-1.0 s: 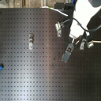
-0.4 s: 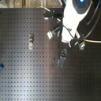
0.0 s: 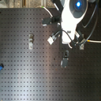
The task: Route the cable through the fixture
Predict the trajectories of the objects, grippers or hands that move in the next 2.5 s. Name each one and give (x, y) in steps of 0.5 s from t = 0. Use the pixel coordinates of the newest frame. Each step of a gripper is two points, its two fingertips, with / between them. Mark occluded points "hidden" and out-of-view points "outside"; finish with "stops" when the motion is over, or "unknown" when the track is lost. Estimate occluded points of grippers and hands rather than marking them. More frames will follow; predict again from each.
white cable with colored bands: (68, 32) (66, 31) (63, 31) (63, 30) (63, 30) (63, 29)
robot's right gripper: (64, 27)/(64, 26) (61, 27)/(61, 25) (56, 27)/(55, 26) (53, 28)/(53, 27) (51, 30)/(51, 29) (51, 33)/(51, 32)

